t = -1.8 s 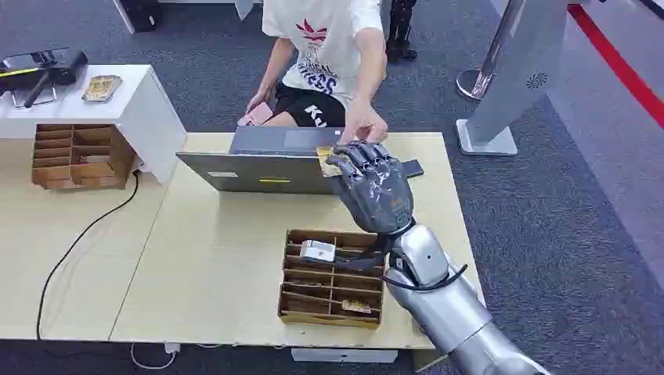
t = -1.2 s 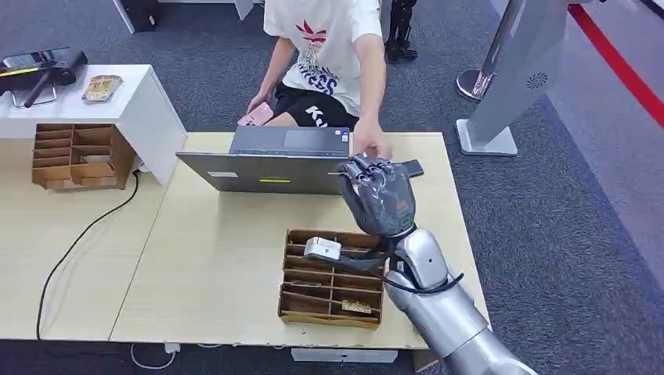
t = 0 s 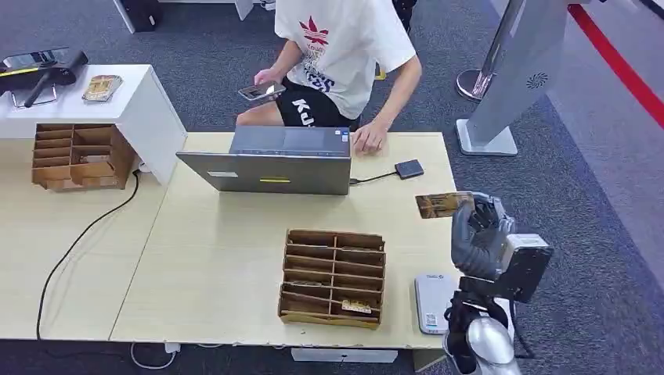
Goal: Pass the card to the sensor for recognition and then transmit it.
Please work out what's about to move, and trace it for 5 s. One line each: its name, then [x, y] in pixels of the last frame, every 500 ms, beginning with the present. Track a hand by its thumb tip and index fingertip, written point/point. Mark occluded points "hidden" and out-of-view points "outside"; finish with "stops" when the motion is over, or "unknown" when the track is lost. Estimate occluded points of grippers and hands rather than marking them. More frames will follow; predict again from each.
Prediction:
gold patterned card: [439, 205] [464, 233] [482, 259] [472, 275] [462, 290] [454, 299] [447, 298] [440, 297] [437, 297] stops
robot hand: [464, 205]/[458, 197] [485, 234]/[482, 226] [499, 261]/[500, 251] [487, 275]/[488, 265] [476, 290]/[476, 279] [466, 297]/[466, 286] [458, 294]/[457, 282] [451, 291]/[448, 279] stops

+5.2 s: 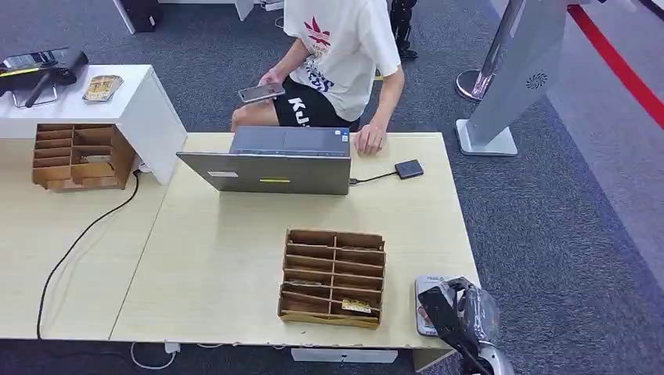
smartphone: [261, 92] [272, 106] [276, 110] [270, 105] [269, 105] [268, 106] [269, 105] stops
human hand on the left: [261, 85]/[256, 94] [273, 98]/[266, 108] [279, 101]/[270, 111] [273, 98]/[264, 107] [272, 98]/[264, 107] [272, 98]/[263, 108] [271, 97]/[263, 107] [278, 99]/[270, 109] stops

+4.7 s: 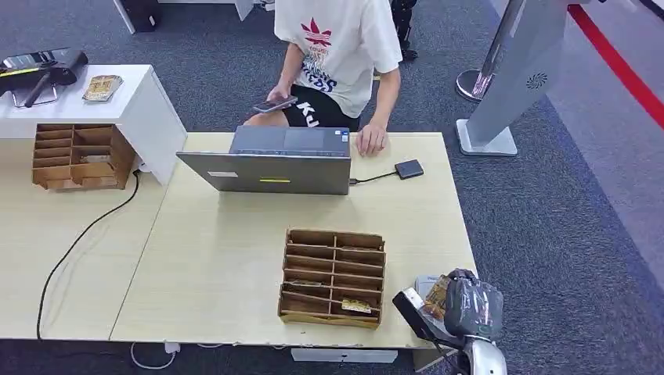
gold patterned card: [439, 296] [438, 293] [437, 286] [441, 265] [439, 233] [411, 187] [358, 141] [327, 117] [320, 109] hidden [375, 146]
smartphone: [275, 105] [273, 103] [272, 103] [278, 107] [275, 106] [272, 107] [280, 113] [282, 114] [284, 114] [292, 117] [282, 114]
robot hand: [451, 285]/[448, 274] [450, 281]/[446, 271] [450, 274]/[446, 265] [456, 255]/[451, 246] [460, 223]/[454, 214] [434, 174]/[427, 164] [376, 125]/[368, 115] [343, 101]/[335, 91] [326, 107]/[329, 69] [296, 137]/[321, 47] [269, 141]/[309, 45]
human hand on the left: [282, 97]/[269, 106] [275, 96]/[266, 105] [270, 96]/[265, 105] [274, 100]/[270, 109] [270, 99]/[267, 108] [268, 101]/[265, 109] [275, 107]/[272, 115] [276, 108]/[273, 117] [277, 109]/[275, 117] [282, 112]/[281, 120] [271, 108]/[272, 117]
human hand on the right: [357, 144]/[362, 155] [357, 145]/[363, 156] [358, 145]/[363, 156] [359, 145]/[364, 156] [358, 145]/[363, 156] [357, 144]/[361, 155] [343, 122]/[346, 134] [327, 114]/[334, 125] [335, 124]/[344, 133] [363, 135]/[372, 143] [370, 143]/[384, 148]

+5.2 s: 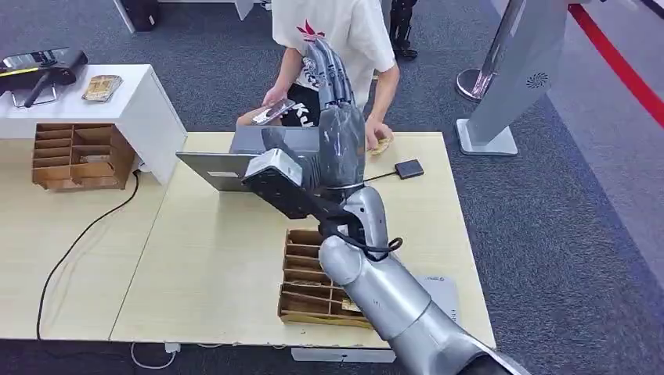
gold patterned card: [377, 146] hidden [367, 154] stops
robot hand: [267, 129]/[312, 41] [320, 138]/[343, 59] [350, 140]/[324, 80] [389, 162]/[362, 105] [429, 190]/[394, 137] [401, 229]/[391, 169] [339, 267]/[382, 186] [342, 270]/[388, 203] [359, 259]/[355, 250] [349, 267]/[351, 241] [351, 264]/[350, 247]
human hand on the left: [265, 105]/[265, 114] [275, 111]/[276, 119] [272, 108]/[273, 117] [276, 108]/[273, 117] [281, 109]/[277, 118] [278, 107]/[273, 117] [276, 106]/[271, 116] [281, 109]/[276, 118] [276, 106]/[271, 116] [274, 104]/[269, 114] [280, 107]/[274, 118]
human hand on the right: [371, 144]/[387, 144] [368, 144]/[377, 151] [365, 147]/[373, 154] stops

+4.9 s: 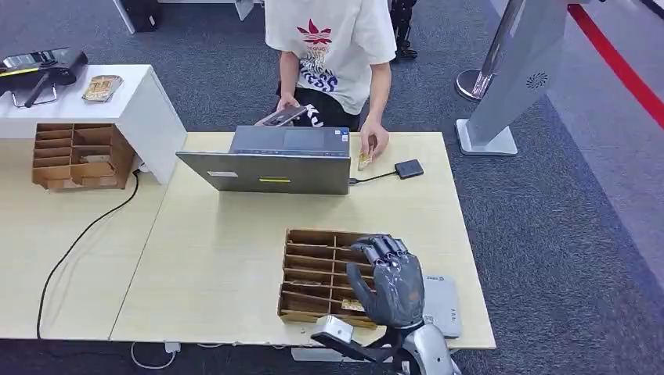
gold patterned card: [359, 253] [359, 253] [359, 253] [359, 253] [359, 253] [359, 253] [359, 253] [358, 253] [359, 249] [362, 241] [365, 231]
smartphone: [284, 116] [276, 113] [271, 110] [281, 114] [281, 113] [274, 109] [274, 108] [276, 108] [271, 106] [273, 107] [282, 112]
robot hand: [351, 266]/[350, 247] [352, 258]/[350, 247] [351, 258]/[349, 246] [348, 261]/[349, 234] [349, 261]/[352, 232] [350, 260]/[357, 236] [351, 260]/[357, 240] [353, 258]/[356, 243] [354, 252]/[355, 240] [363, 242]/[363, 231] [376, 231]/[376, 221]
human hand on the left: [281, 108]/[276, 118] [274, 105]/[268, 115] [270, 101]/[264, 112] [280, 105]/[273, 115] [282, 105]/[273, 114] [273, 100]/[266, 111] [272, 100]/[267, 110] [273, 101]/[268, 110] [269, 98]/[264, 108] [270, 99]/[266, 110] [276, 105]/[273, 114]

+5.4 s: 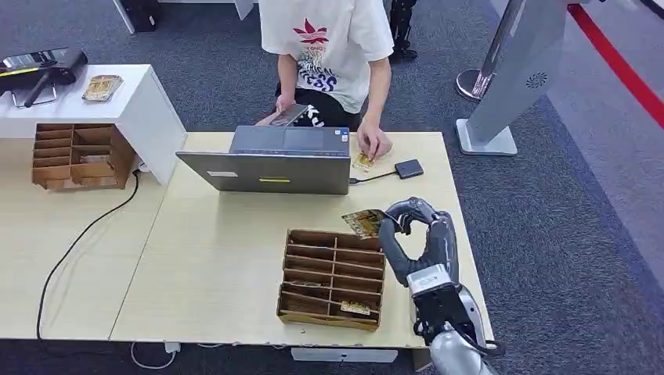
gold patterned card: [366, 223] [343, 184] [318, 125] [306, 116] [314, 125] [373, 155] [372, 158] stops
smartphone: [288, 116] [267, 108] [272, 110] [270, 109] [268, 108] [277, 113] [297, 119] [282, 111] [273, 106] [285, 114] [292, 116]
robot hand: [387, 223]/[386, 212] [362, 183]/[361, 172] [325, 126]/[325, 111] [311, 135]/[311, 98] [301, 157]/[307, 98] [316, 183]/[326, 123] [407, 249]/[328, 198] [380, 285]/[305, 248] [358, 318]/[289, 293] [358, 334]/[290, 308] [358, 338]/[285, 313]
human hand on the left: [281, 109]/[279, 118] [261, 99]/[259, 110] [265, 103]/[264, 112] [264, 102]/[262, 111] [262, 100]/[259, 110] [273, 105]/[269, 114] [296, 111]/[286, 118] [280, 103]/[274, 111] [273, 98]/[266, 106] [293, 102]/[279, 110] [298, 104]/[284, 113]
human hand on the right: [362, 150]/[370, 159] [359, 149]/[364, 159] [335, 128]/[344, 141] [319, 118]/[324, 131] [321, 117]/[323, 127] [371, 139]/[377, 149] [371, 143]/[377, 153] [370, 144]/[378, 154] [370, 144]/[379, 156] [369, 145]/[377, 156] [366, 146]/[373, 156]

